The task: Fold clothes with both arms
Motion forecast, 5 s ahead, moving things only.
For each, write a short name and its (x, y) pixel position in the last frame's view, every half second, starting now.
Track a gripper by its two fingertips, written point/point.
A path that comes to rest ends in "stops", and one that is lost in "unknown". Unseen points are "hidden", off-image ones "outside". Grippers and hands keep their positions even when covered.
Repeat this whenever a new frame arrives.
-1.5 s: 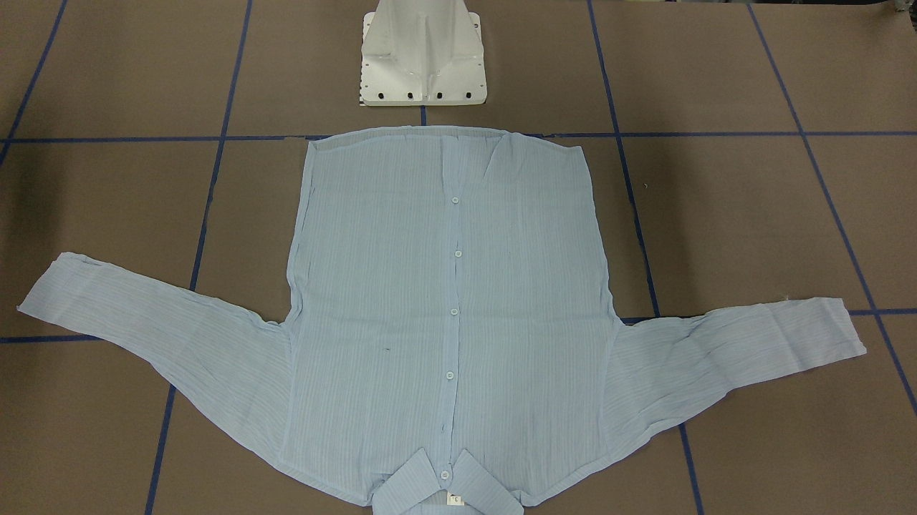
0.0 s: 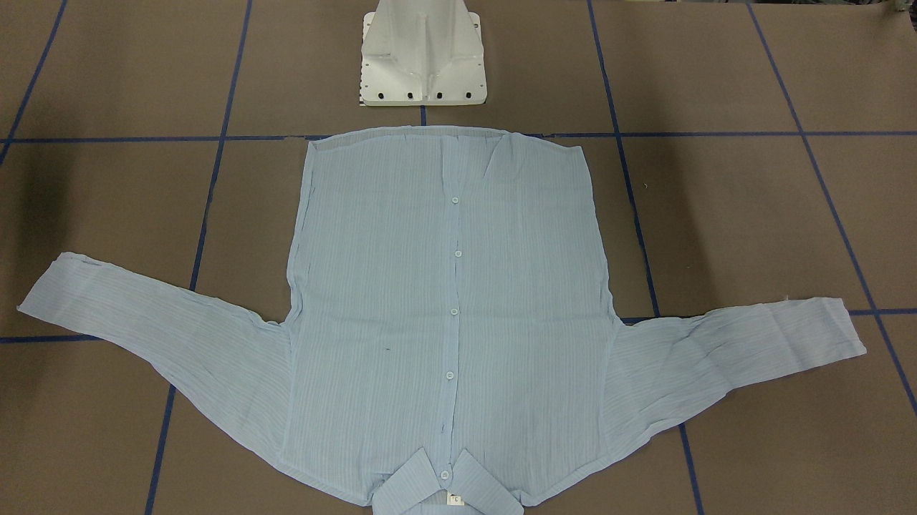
light blue button-up shirt: (441, 323) (441, 323) (441, 323) (441, 323) (441, 323) (441, 323) (441, 323) (443, 324) (449, 324) (455, 325) (465, 326)
robot's right gripper: outside (1, 293)/outside (28, 296)/outside (43, 302)/outside (49, 301)/outside (47, 303)/(4, 308) (46, 304)/(12, 307) (33, 306)/(32, 306) (51, 306)/(50, 306) (195, 289)/(194, 289) (320, 324)/(320, 324)

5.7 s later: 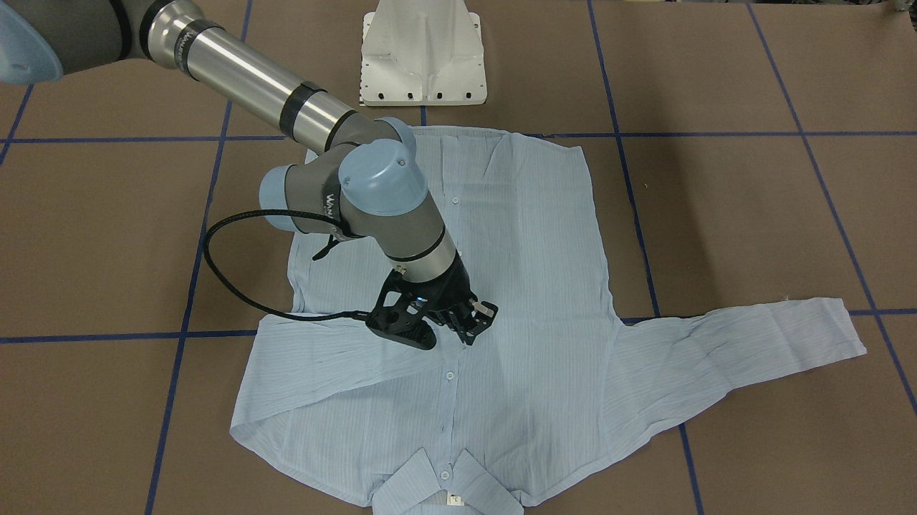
robot's left gripper: outside outside outside outside outside/(909, 220) outside/(873, 259) (871, 291)/(825, 278) (860, 295)/(816, 288) (845, 300)/(808, 295) stops
robot's right gripper: (468, 340)/(468, 340) (520, 320)/(519, 320) (533, 323)/(533, 322) (565, 334)/(548, 328) (563, 321)/(512, 306) (467, 298)/(418, 285) (440, 297)/(392, 285) stops

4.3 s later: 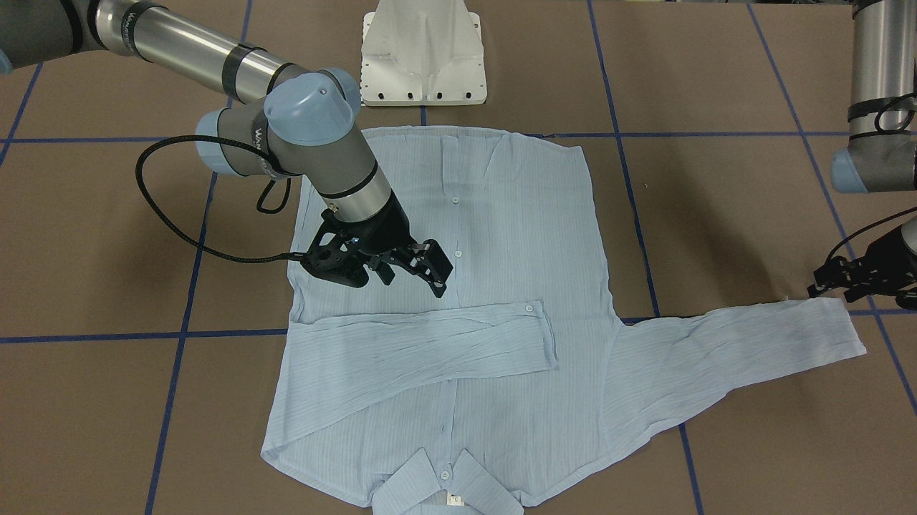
robot's left gripper: (844, 299)/(809, 294) (843, 297)/(812, 293) (840, 298)/(813, 295) (850, 305)/(821, 302) (852, 305)/(822, 303) (852, 305)/(822, 303) (851, 305)/(821, 302) (848, 304)/(820, 302) (837, 303)/(827, 303) (825, 305)/(824, 305) (786, 312)/(785, 312)
robot's right gripper: (440, 293)/(393, 282) (440, 292)/(393, 281) (440, 291)/(393, 280) (442, 289)/(395, 278) (442, 289)/(395, 278) (441, 288)/(394, 277) (441, 287)/(394, 277) (442, 286)/(395, 276) (442, 285)/(395, 274) (442, 283)/(395, 273) (426, 277)/(379, 269)

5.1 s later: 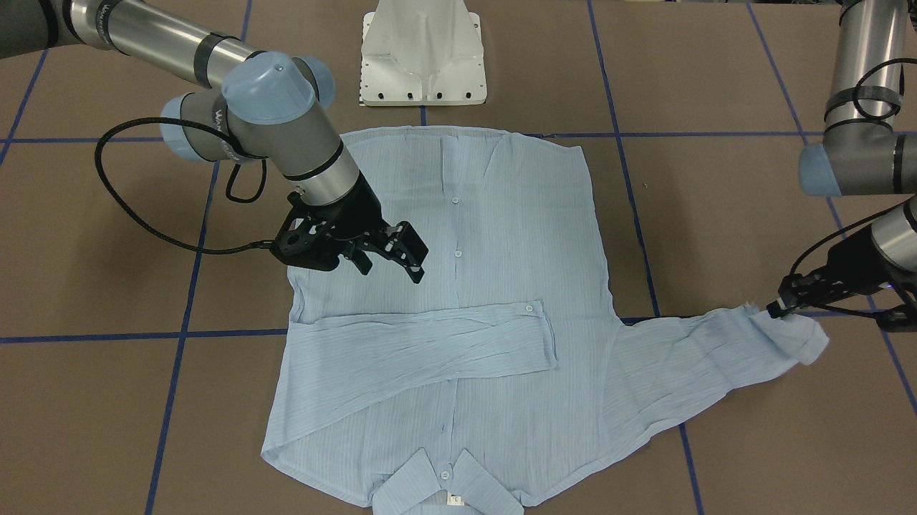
light blue button-up shirt: (479, 323) (465, 322) (451, 320) stops
robot's left gripper: (767, 313)/(766, 313) (586, 295)/(585, 295) (446, 278)/(445, 278) (383, 276)/(383, 276) (376, 267)/(355, 270) (406, 246)/(367, 249) (505, 231)/(462, 221) (555, 231)/(516, 220) (561, 226)/(527, 217) stops
robot's right gripper: (416, 279)/(369, 272) (316, 298)/(266, 294) (244, 302)/(193, 300) (228, 304)/(177, 302) (220, 306)/(169, 303) (289, 281)/(241, 277) (349, 203)/(306, 192) (338, 167)/(301, 150) (327, 164)/(294, 146) (333, 158)/(301, 137) (331, 157)/(303, 138)

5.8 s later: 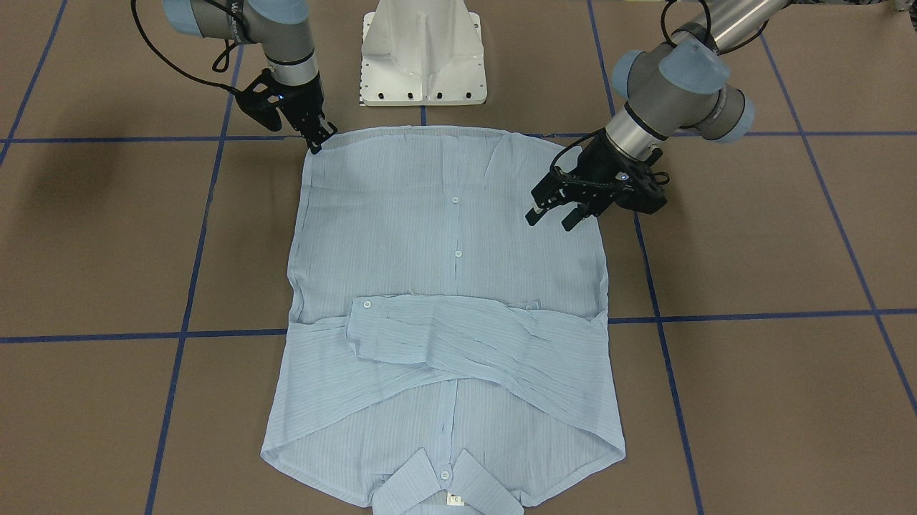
robot's left gripper: (562, 230)/(529, 224) (581, 225)/(553, 223) (592, 183)/(561, 180) (585, 156)/(564, 156) (583, 155)/(562, 160) (577, 155)/(557, 161) (579, 149)/(560, 155) (581, 149)/(565, 155) (575, 149)/(571, 151) (572, 146)/(572, 146) (554, 121)/(554, 122)
robot's right gripper: (316, 152)/(316, 152) (319, 149)/(319, 148) (321, 148)/(321, 148) (323, 148)/(323, 148) (323, 148)/(323, 148) (323, 148)/(323, 148) (323, 148)/(323, 148) (323, 148)/(323, 148) (323, 149)/(323, 149) (323, 148)/(323, 148) (320, 132)/(320, 132)

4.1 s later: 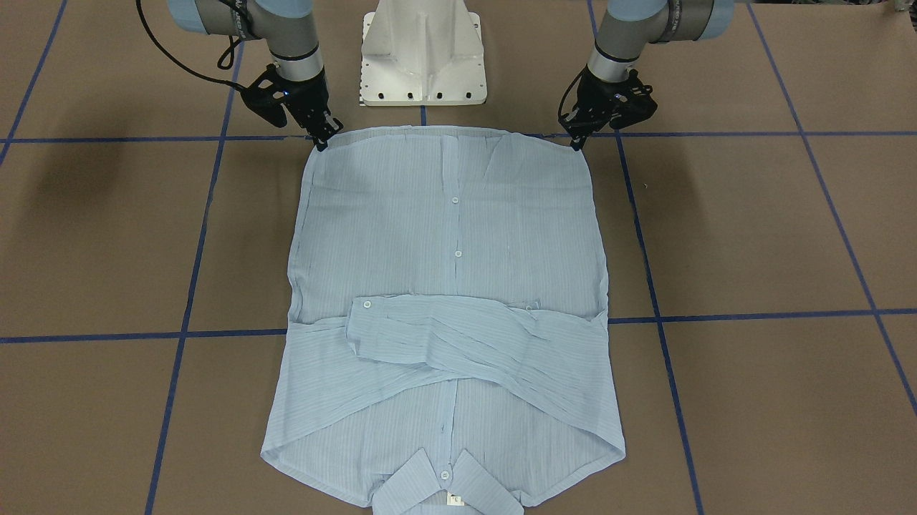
light blue button-up shirt: (447, 319) (444, 310) (441, 301) (440, 296) (441, 294) (441, 294) (444, 320) (446, 345) (445, 353) (445, 360) (444, 365)
robot's left gripper: (574, 150)/(574, 150) (568, 141)/(568, 141) (548, 110)/(548, 110) (543, 73)/(543, 73) (544, 80)/(544, 80) (572, 142)/(572, 142) (592, 215)/(592, 215) (609, 304)/(609, 304) (642, 372)/(642, 372) (636, 407)/(635, 407) (632, 413)/(632, 413)
robot's right gripper: (323, 149)/(322, 149) (324, 146)/(324, 146) (313, 122)/(313, 122) (297, 97)/(297, 97) (293, 119)/(292, 119) (281, 179)/(281, 179) (257, 242)/(257, 242) (268, 336)/(268, 336) (256, 409)/(256, 409) (249, 431)/(249, 430) (262, 434)/(261, 434)

